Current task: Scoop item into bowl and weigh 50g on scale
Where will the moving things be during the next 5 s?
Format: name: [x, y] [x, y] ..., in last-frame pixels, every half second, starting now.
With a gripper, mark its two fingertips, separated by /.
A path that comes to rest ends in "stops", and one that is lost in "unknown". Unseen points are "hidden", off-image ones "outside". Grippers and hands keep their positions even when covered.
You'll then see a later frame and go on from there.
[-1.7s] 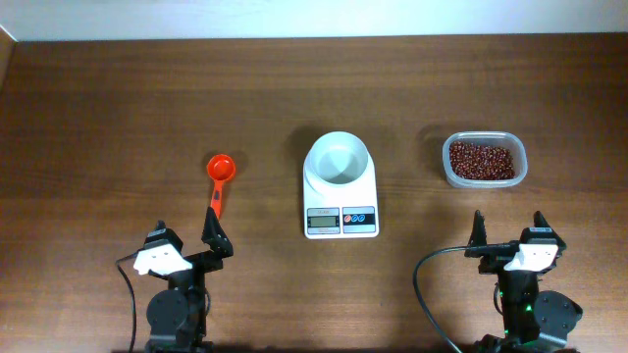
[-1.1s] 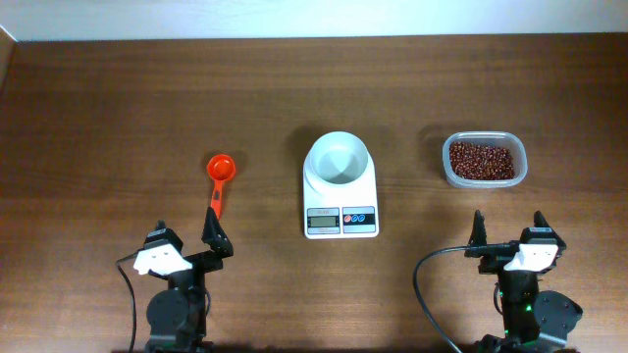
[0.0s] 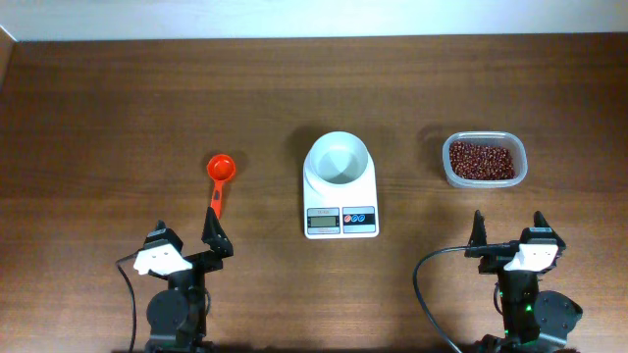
robot's left gripper: [165, 222]/[210, 210] [165, 222]/[210, 210] [165, 222]/[210, 210] [165, 222]/[210, 210] [165, 222]/[210, 210] [165, 222]/[210, 210] [165, 222]/[210, 210] [164, 222]/[209, 209] [159, 228]/[207, 214] [171, 162]/[220, 151] [199, 177]/[215, 174]

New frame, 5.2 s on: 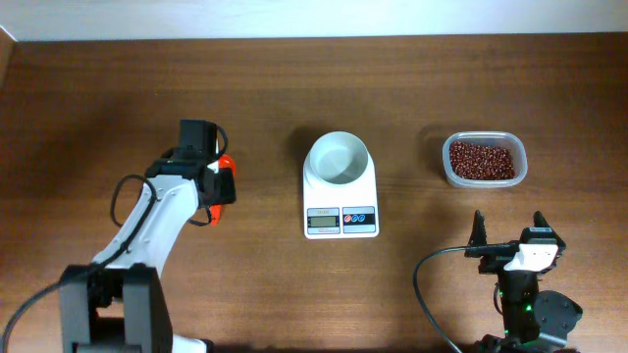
orange measuring scoop: [220, 176] [220, 176] [220, 177] [220, 177] [225, 175] [224, 175] [223, 172] [220, 160] [235, 121] [255, 113] [264, 110]
robot's left gripper: [207, 193]/[228, 191] [208, 189]/[241, 187] [205, 194]/[247, 191] [218, 187]/[239, 186] [222, 188]/[238, 186] [225, 189]/[236, 189] [220, 184]/[232, 183] [222, 184]/[229, 183] [243, 122]/[246, 117] [263, 125]/[265, 119] [268, 121]/[270, 115]
robot's right gripper: [479, 212]/[535, 213] [479, 212]/[534, 213] [479, 212]/[534, 213] [479, 212]/[534, 213] [479, 212]/[534, 213] [479, 212]/[534, 213] [479, 212]/[534, 213] [479, 212]/[534, 213] [479, 212]/[534, 213] [481, 206]/[539, 204] [492, 131]/[543, 127]

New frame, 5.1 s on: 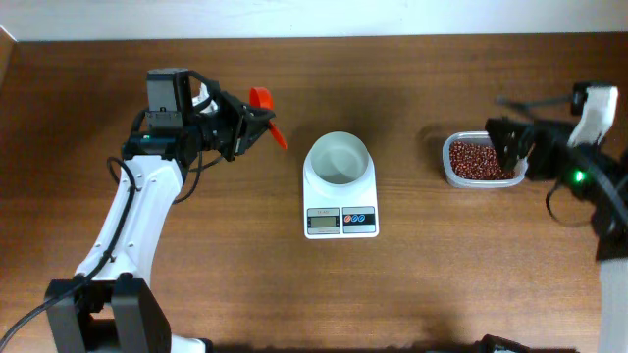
orange measuring scoop: [265, 110] [282, 117] [299, 125] [302, 126] [304, 126] [310, 128] [311, 129] [333, 132] [435, 130] [515, 173] [502, 161]
robot's left gripper: [271, 121]/[272, 115] [273, 121]/[273, 115] [304, 133]/[304, 125] [308, 134]/[308, 127] [309, 135]/[309, 128] [315, 138]/[316, 131] [316, 138]/[316, 131] [315, 159]/[319, 108] [282, 114]/[303, 90] [271, 131]/[298, 122] [295, 138]/[301, 138]
robot's right gripper: [488, 121]/[532, 121] [426, 135]/[443, 135] [323, 144]/[351, 134] [296, 139]/[336, 121] [291, 139]/[316, 128] [312, 139]/[327, 134] [315, 136]/[321, 134] [319, 136]/[319, 136] [451, 130]/[451, 130] [517, 166]/[517, 166] [509, 149]/[509, 149]

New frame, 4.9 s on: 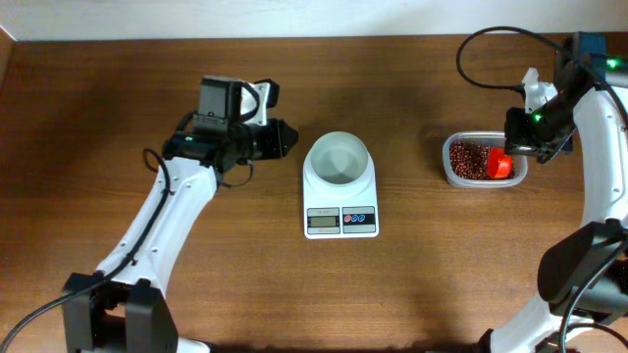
robot's left gripper: [292, 136]/[296, 136] [294, 141]/[300, 141] [290, 145]/[297, 144] [292, 149]/[292, 149] [330, 195]/[330, 195] [357, 214]/[357, 214] [354, 220]/[354, 220] [352, 219]/[352, 219] [354, 216]/[354, 216] [353, 219]/[353, 219] [358, 216]/[358, 216]
robot's right gripper: [509, 150]/[509, 150] [499, 155]/[503, 155] [492, 162]/[504, 163] [497, 156]/[498, 156] stops

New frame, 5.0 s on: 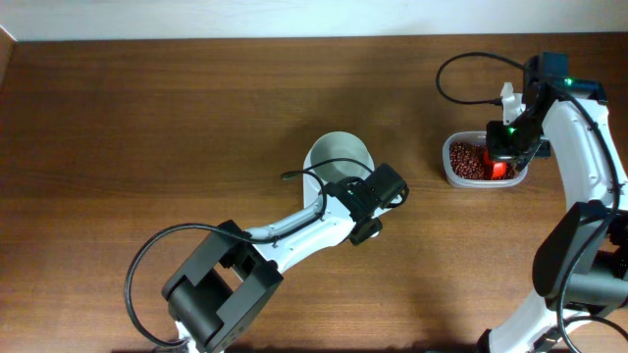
robot's left gripper: [358, 216]/[358, 216] [331, 142]/[331, 142] [114, 67]/[114, 67] [254, 156]/[254, 156] [320, 210]/[320, 210] [293, 209]/[325, 213] [294, 209]/[342, 223] stops
robot's right gripper: [497, 157]/[498, 157] [497, 157]/[498, 157] [497, 158]/[498, 158] [497, 157]/[498, 157] [497, 156]/[498, 156] [497, 156]/[498, 156] [495, 159]/[500, 159] [498, 157]/[498, 157] [502, 158]/[502, 158] [489, 163]/[489, 163] [519, 164]/[519, 164]

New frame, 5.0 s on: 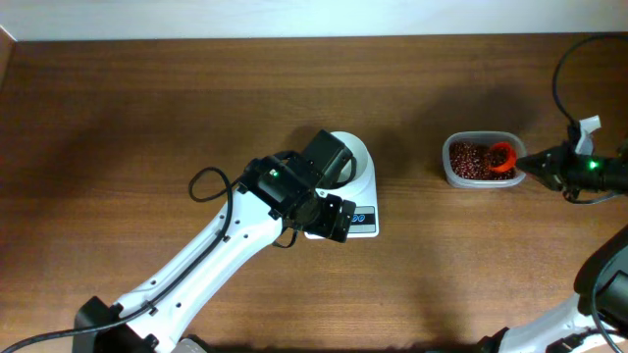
orange measuring scoop: [504, 158] [504, 160] [492, 155] [494, 159] [498, 165] [498, 167] [498, 167] [498, 164] [496, 159] [494, 153] [491, 153]
robot's right gripper: [519, 164]/[519, 164] [518, 166]/[518, 166] [485, 155]/[492, 156] [488, 157]/[508, 160] [489, 180]/[511, 184] [544, 166]/[571, 177] [500, 196]/[522, 210] [508, 179]/[509, 179] [508, 152]/[509, 153] [498, 134]/[498, 134] [485, 122]/[485, 122]

